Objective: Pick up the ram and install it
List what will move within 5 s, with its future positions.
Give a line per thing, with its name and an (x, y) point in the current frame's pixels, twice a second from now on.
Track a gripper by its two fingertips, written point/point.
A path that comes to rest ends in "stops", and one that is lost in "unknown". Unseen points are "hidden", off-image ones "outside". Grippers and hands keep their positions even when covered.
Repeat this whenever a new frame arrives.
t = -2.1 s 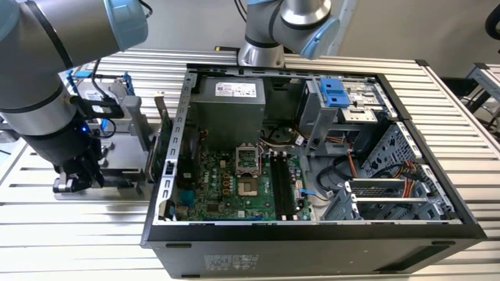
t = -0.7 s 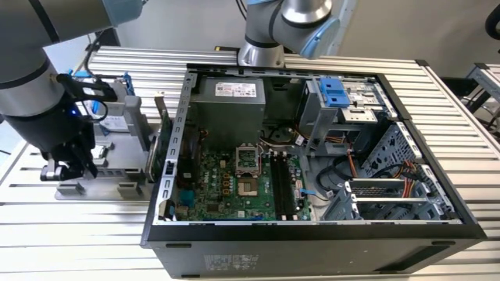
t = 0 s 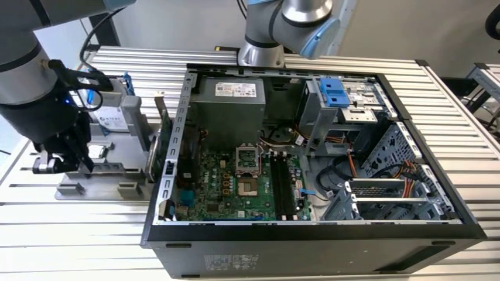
RAM stick: (85, 168) (82, 164) (79, 160) (76, 156) (73, 152) (70, 147) (66, 142) (62, 137) (58, 131) (54, 126) (50, 121)
gripper: (87, 169)/(87, 169) (85, 165)/(85, 165) (82, 161)/(82, 161) (80, 158)/(80, 158) (77, 154)/(77, 154) (74, 149)/(74, 149) (70, 144)/(70, 144) (66, 138)/(66, 138) (62, 133)/(62, 133) (59, 127)/(59, 127) (55, 122)/(55, 122)

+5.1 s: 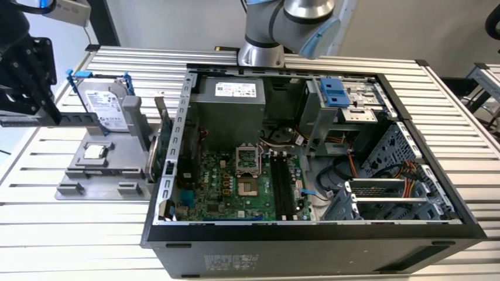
RAM stick: (49, 119) (46, 116) (45, 112) (44, 112) (42, 109) (39, 105) (35, 99) (31, 94) (27, 88) (23, 83) (20, 79)
gripper: (54, 121)/(54, 121) (51, 116)/(51, 116) (49, 113)/(49, 113) (49, 113)/(49, 113) (48, 112)/(48, 112) (44, 107)/(44, 107) (40, 101)/(40, 101) (36, 95)/(36, 95) (33, 90)/(33, 90) (29, 84)/(29, 84) (25, 79)/(25, 79)

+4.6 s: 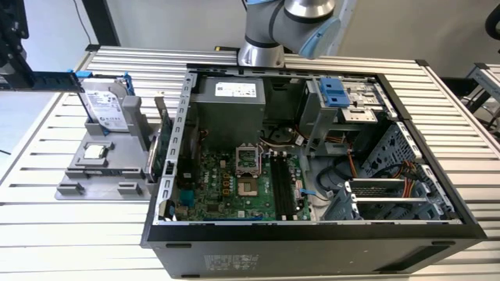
RAM stick: (23, 82) (20, 78) (19, 76) (19, 76) (22, 76) (27, 76) (30, 77) (31, 77) (38, 79) (46, 80) (55, 81)
gripper: (28, 83)/(28, 83) (25, 79)/(25, 79) (23, 77)/(23, 77) (23, 77)/(23, 77) (27, 77)/(27, 77) (34, 77)/(34, 77) (36, 77)/(36, 77) (38, 78)/(38, 78) (43, 80)/(43, 80) (53, 81)/(53, 81) (63, 83)/(63, 83)

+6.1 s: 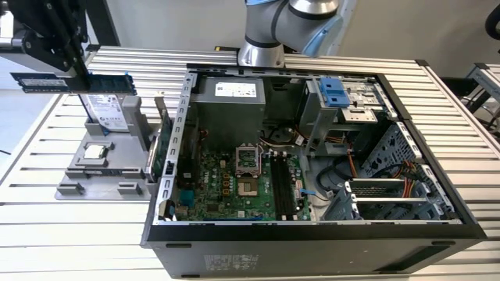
RAM stick: (74, 84) (82, 85) (90, 85) (98, 86) (108, 87) (118, 87) (128, 88) (137, 89) (149, 90) (162, 91) (175, 92)
gripper: (83, 85)/(83, 85) (91, 86)/(91, 86) (99, 87)/(99, 87) (107, 88)/(107, 88) (117, 88)/(117, 88) (127, 89)/(127, 89) (136, 90)/(136, 90) (146, 90)/(146, 90) (157, 91)/(157, 91) (169, 92)/(169, 92) (182, 93)/(182, 93)

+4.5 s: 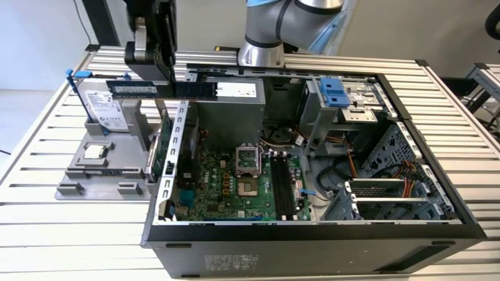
RAM stick: (162, 91) (175, 92) (187, 92) (200, 93) (222, 95) (238, 96) (249, 96) (260, 97) (271, 99) (281, 100) (292, 101)
gripper: (169, 92)/(169, 92) (182, 93)/(182, 93) (195, 94)/(195, 94) (207, 95)/(207, 95) (233, 97)/(233, 97) (243, 98)/(243, 98) (254, 99)/(254, 99) (262, 99)/(262, 99) (273, 100)/(273, 100) (286, 101)/(286, 101) (298, 102)/(298, 102)

